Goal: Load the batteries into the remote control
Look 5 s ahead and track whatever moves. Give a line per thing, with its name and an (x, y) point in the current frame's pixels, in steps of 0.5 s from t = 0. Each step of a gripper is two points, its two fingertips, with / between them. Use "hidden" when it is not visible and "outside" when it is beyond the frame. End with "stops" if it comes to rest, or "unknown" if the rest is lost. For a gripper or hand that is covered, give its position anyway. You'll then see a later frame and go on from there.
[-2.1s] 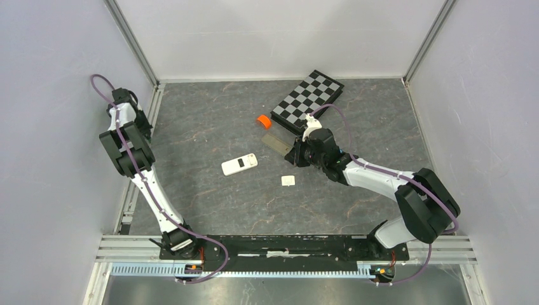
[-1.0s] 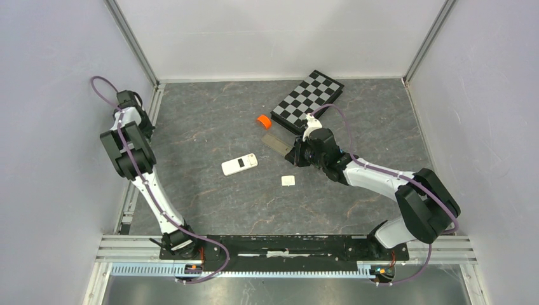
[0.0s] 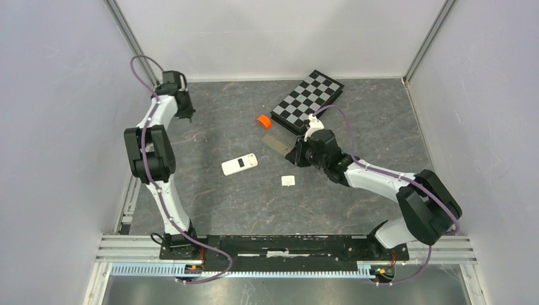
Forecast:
white remote control: (239, 164) hidden hidden hidden (239, 164) (239, 164) (239, 164) (241, 168) (243, 169) (238, 159) (235, 152)
small dark green battery: (190, 119) (233, 149) (274, 178) (272, 181) stops
robot's left gripper: (189, 116)/(190, 116) (248, 139)/(248, 138) (276, 174)/(276, 174) (266, 176)/(278, 177) (213, 142)/(233, 133) (203, 153)/(220, 140) (203, 157)/(218, 143) (212, 168)/(226, 154) (223, 168)/(235, 156) (237, 163)/(239, 160) (235, 155)/(236, 154)
robot's right gripper: (287, 156)/(288, 156) (297, 158)/(299, 158) (306, 165)/(307, 165) (307, 165)/(309, 165) (267, 158)/(281, 144) (245, 166)/(245, 145) (245, 171)/(242, 153) (246, 170)/(244, 159) (249, 171)/(247, 159) (243, 165)/(243, 153) (254, 158)/(261, 141)

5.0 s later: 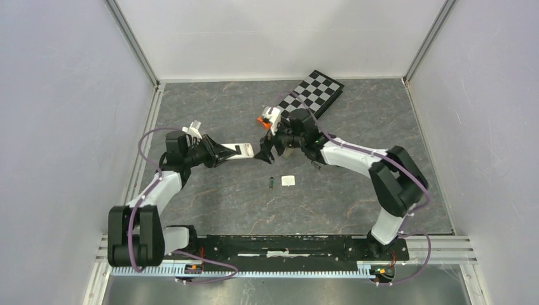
white remote control: (235, 152) (217, 150) (213, 153) (216, 154) (216, 154) (217, 155) (226, 158) (235, 166) (249, 169) (256, 167) (259, 163)
robot's left gripper: (234, 154)/(235, 153) (217, 152)/(219, 151) (215, 156)/(217, 154) (217, 156)/(219, 155) (217, 156)/(219, 155) (218, 157)/(220, 155) (228, 161)/(230, 160) (236, 170)/(238, 169) (249, 174)/(250, 173) (257, 166)/(258, 165) (259, 164)/(259, 163)
robot's right gripper: (255, 156)/(263, 140) (261, 175)/(274, 168) (272, 177)/(277, 175) (270, 178)/(279, 174) (275, 183)/(284, 181) (278, 182)/(279, 182) (281, 181)/(281, 181) (286, 173)/(286, 173) (284, 166)/(284, 166) (279, 157)/(279, 157) (275, 154)/(275, 154)

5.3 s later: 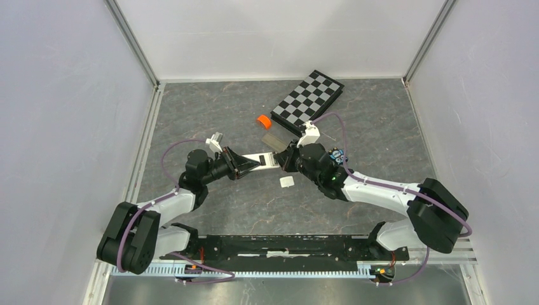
white remote control: (260, 161) (261, 160) (261, 159) (261, 159) (260, 155) (259, 152) (259, 152) (259, 151) (260, 149) (260, 145) (257, 142)
small dark green battery: (275, 159) (275, 158) hidden hidden hidden hidden hidden hidden hidden (274, 142) hidden
robot's left gripper: (259, 165)/(260, 163) (259, 163)/(260, 161) (260, 162)/(261, 161) (261, 162)/(261, 161) (261, 156)/(261, 155) (261, 155)/(261, 153) (261, 154)/(261, 152) (261, 154)/(261, 152) (261, 153)/(261, 152) (259, 149)/(259, 148) (258, 146)/(258, 146)
robot's right gripper: (276, 154)/(276, 154) (276, 151)/(276, 151) (274, 151)/(276, 151) (275, 150)/(276, 150) (276, 142)/(276, 142) (276, 137)/(276, 137) (274, 137)/(275, 138) (270, 136)/(278, 137) (280, 125)/(301, 126) (276, 131)/(290, 134) (271, 133)/(279, 142)

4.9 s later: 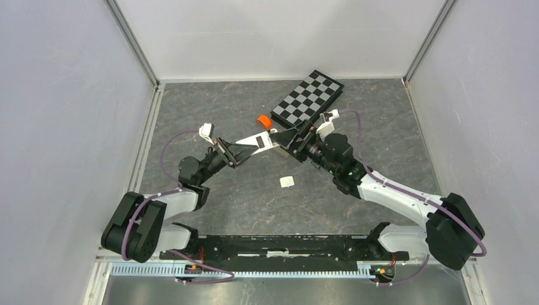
robot's right gripper: (271, 135)/(281, 144) (278, 133)/(282, 138) (277, 131)/(280, 134) (275, 132)/(278, 133) (274, 130)/(287, 135) (261, 136)/(272, 146) (263, 129)/(270, 140) (263, 127)/(267, 137) stops

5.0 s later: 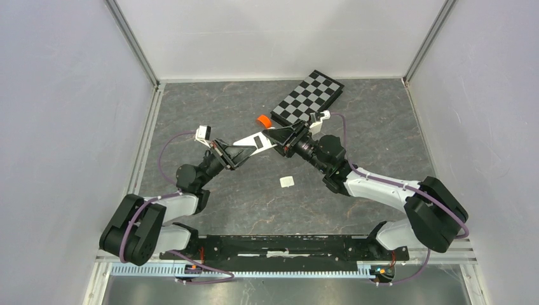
white remote control: (255, 143) (256, 140) (259, 144) (259, 149) (259, 151) (259, 151) (259, 153) (259, 156) (271, 159) (280, 164) (281, 164)
small dark green battery: hidden (269, 135) (272, 140) (272, 146) (272, 149) (272, 148) (271, 151) (271, 154) (283, 158) (291, 164) (294, 164)
small dark green battery: hidden (316, 165) (316, 165) (316, 165) (316, 165) hidden (319, 168) (319, 168) (318, 172) (305, 166) (299, 164)
robot's left gripper: (256, 146)/(255, 146) (256, 143)/(255, 143) (259, 148)/(258, 147) (258, 152)/(258, 152) (257, 154)/(258, 154) (258, 153)/(258, 153) (257, 156)/(258, 155) (257, 159)/(258, 158) (269, 162)/(270, 161) (279, 167)/(280, 166) (282, 167)/(283, 166)
robot's right gripper: (264, 131)/(264, 134) (270, 130)/(274, 136) (292, 128)/(302, 129) (313, 153)/(327, 148) (317, 166)/(324, 163) (316, 165)/(319, 163) (318, 165)/(319, 165) (320, 167)/(320, 167) (318, 171)/(318, 171) (304, 165)/(304, 165) (299, 167)/(299, 167)

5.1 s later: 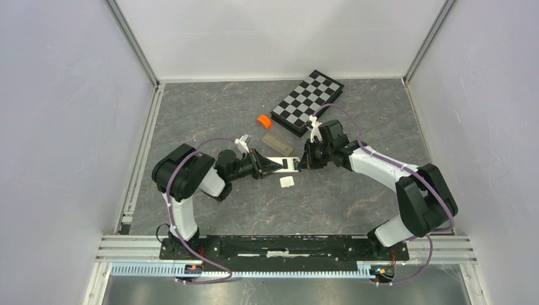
white remote control: (281, 164) (281, 164) (282, 162) (283, 157) (284, 151) (283, 147) (283, 144) stops
small dark green battery: (294, 164) (294, 164) (294, 162) (296, 156) (296, 148) (295, 145) (295, 141) stops
small dark green battery: (298, 164) (298, 164) (298, 162) (299, 155) (299, 147) (298, 144) (298, 140) (297, 138) (297, 138) (297, 138) hidden
robot's left gripper: (282, 167)/(283, 166) (282, 167)/(283, 165) (282, 167)/(283, 165) (283, 165)/(283, 163) (282, 152)/(281, 150) (281, 147)/(280, 145) stops
robot's right gripper: (299, 167)/(299, 167) (298, 168)/(301, 167) (291, 165)/(306, 164) (295, 156)/(310, 150) (303, 144)/(310, 146) (302, 140)/(306, 143) (302, 138)/(305, 141) (301, 137)/(303, 140) (300, 136)/(303, 140) (297, 137)/(303, 141) (293, 141)/(299, 143)

